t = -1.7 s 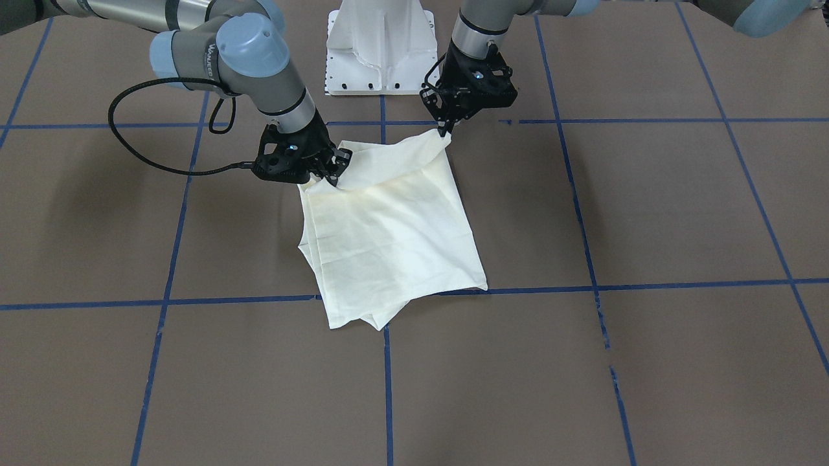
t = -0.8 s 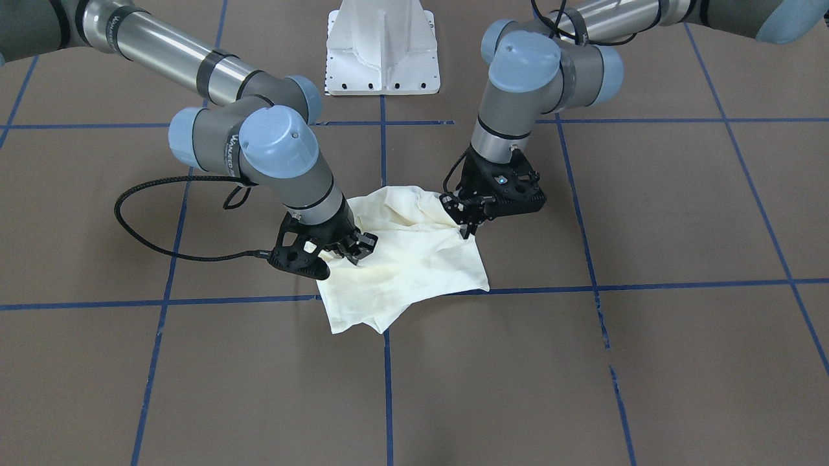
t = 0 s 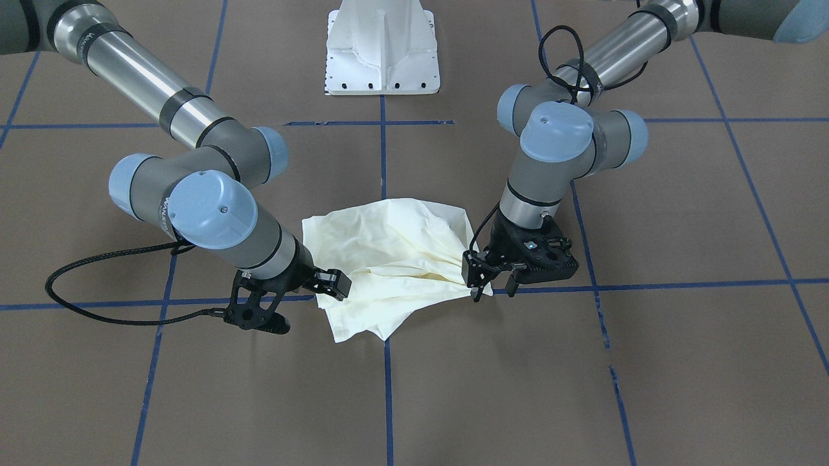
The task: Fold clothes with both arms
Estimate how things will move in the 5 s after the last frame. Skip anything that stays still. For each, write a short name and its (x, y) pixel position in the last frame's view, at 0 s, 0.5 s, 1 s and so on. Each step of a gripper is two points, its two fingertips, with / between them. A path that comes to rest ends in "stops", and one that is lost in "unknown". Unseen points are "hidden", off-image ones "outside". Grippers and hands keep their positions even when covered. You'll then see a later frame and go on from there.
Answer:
robot's left gripper: (502, 294)/(477, 298) (533, 273)/(488, 276) (550, 254)/(504, 254) (556, 245)/(511, 245) (559, 244)/(514, 244) (555, 240)/(511, 240) (495, 211)/(454, 205) (477, 237)/(438, 228) (464, 246)/(425, 237) (446, 242)/(408, 231) (441, 219)/(405, 205)
robot's right gripper: (339, 296)/(304, 289) (350, 253)/(302, 249) (379, 204)/(332, 200) (384, 243)/(338, 242) (375, 296)/(327, 296) (370, 335)/(318, 335) (341, 349)/(285, 352) (287, 344)/(228, 348) (270, 346)/(210, 349) (263, 347)/(203, 349) (261, 347)/(201, 350)

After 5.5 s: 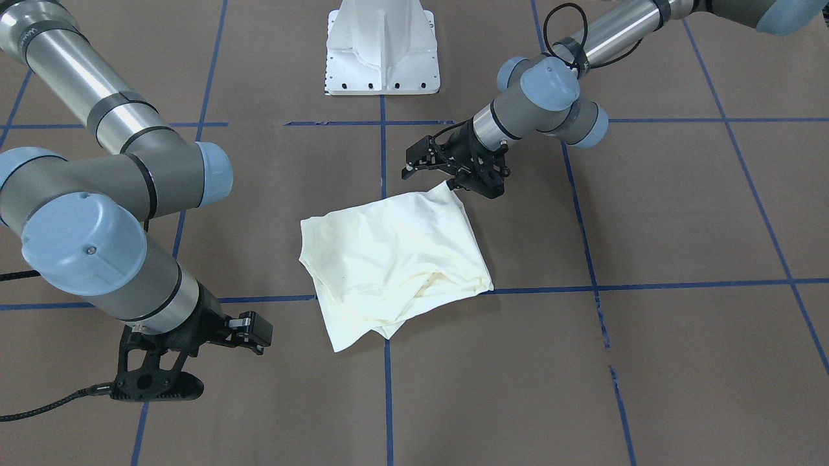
robot's left gripper: (434, 187)/(400, 171) (424, 170)/(391, 154) (450, 142)/(418, 125) (508, 162)/(474, 145) (632, 188)/(587, 172) (819, 204)/(754, 192) outside outside outside outside outside
robot's right gripper: (260, 348)/(200, 350) (254, 351)/(194, 353) (234, 350)/(174, 354) (185, 324)/(126, 329) (76, 310)/(15, 317) outside outside outside outside outside outside

